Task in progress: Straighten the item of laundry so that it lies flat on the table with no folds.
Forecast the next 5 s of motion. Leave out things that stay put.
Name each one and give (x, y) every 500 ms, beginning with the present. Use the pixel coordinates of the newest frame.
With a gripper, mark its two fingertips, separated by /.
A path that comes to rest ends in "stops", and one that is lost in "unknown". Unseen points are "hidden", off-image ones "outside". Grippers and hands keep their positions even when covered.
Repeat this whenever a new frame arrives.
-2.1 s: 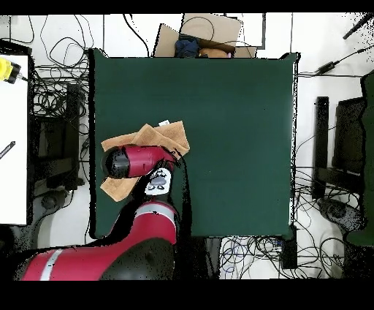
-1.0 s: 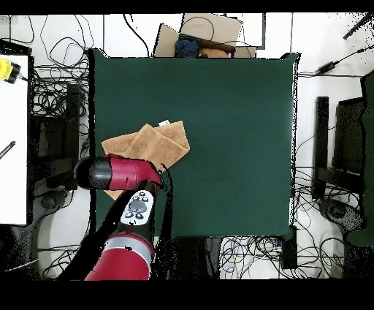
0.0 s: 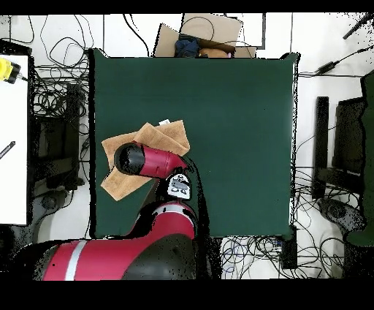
gripper: (142, 149)/(151, 155) (142, 149)/(151, 155) (143, 150)/(150, 154) (147, 152)/(147, 152) (147, 152)/(147, 152) (144, 152)/(144, 152) (147, 150)/(147, 150) (144, 151)/(145, 152) (139, 150)/(149, 154) (138, 150)/(148, 154) (125, 141)/(135, 144)

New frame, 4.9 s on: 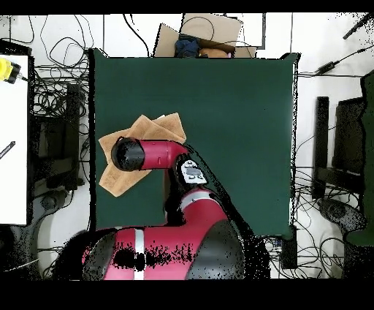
gripper: (125, 141)/(136, 144) (124, 140)/(135, 143) (124, 140)/(135, 143) (124, 140)/(135, 143) (124, 138)/(134, 141) (126, 137)/(137, 139) (133, 130)/(144, 133) (132, 129)/(142, 132) stops

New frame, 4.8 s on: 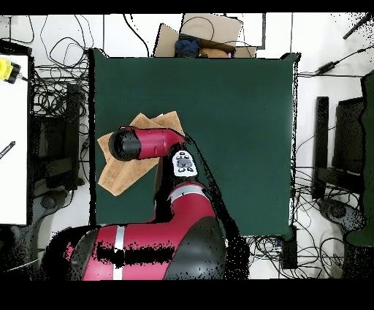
tan towel: (137, 149) (137, 149) (137, 149) (137, 149) (137, 149) (138, 149) (140, 147) (141, 149) (140, 156) (139, 167) (146, 180)
gripper: (131, 131)/(141, 134) (131, 131)/(141, 134) (132, 132)/(140, 134) (136, 133)/(136, 133) (136, 133)/(136, 133) (140, 134)/(140, 134) (155, 133)/(155, 133) (159, 141)/(159, 141) (147, 164)/(147, 164) (139, 189)/(139, 189) (165, 208)/(165, 208)

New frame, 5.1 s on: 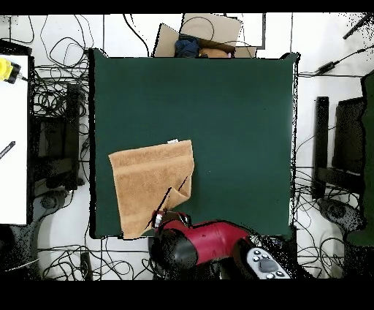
tan towel: (151, 184) (153, 189) (154, 190) stops
gripper: (172, 211)/(172, 211) (172, 216)/(172, 216) (162, 216)/(173, 214) (166, 214)/(176, 213) (171, 214)/(182, 213) (169, 207)/(181, 208) (146, 190)/(158, 190) (124, 168)/(135, 166) (130, 171)/(141, 170) (131, 171)/(141, 170) (135, 172)/(146, 171)

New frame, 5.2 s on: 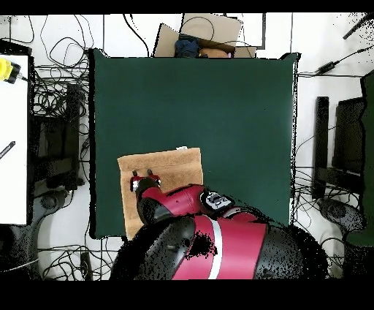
tan towel: (158, 191) (161, 192) (161, 192) (161, 192) (161, 192) (161, 190) (160, 183) (159, 178) stops
gripper: (135, 172)/(146, 171) (140, 173)/(150, 172) (140, 173)/(150, 171) (140, 172)/(150, 171) (140, 171)/(150, 170) (140, 169)/(150, 169) (141, 148)/(151, 149) (139, 127)/(150, 128) (138, 115)/(150, 117) (136, 115)/(147, 116) (134, 120)/(145, 121)

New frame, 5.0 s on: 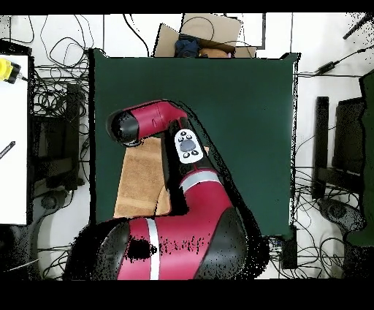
gripper: (133, 124)/(144, 124) (136, 144)/(147, 145) (138, 144)/(149, 144) (143, 148)/(154, 149) (149, 155)/(160, 155) (152, 163)/(162, 162) (152, 163)/(162, 162) (154, 170)/(164, 169) (158, 181)/(169, 180) (157, 187)/(167, 186) (157, 190)/(167, 189)

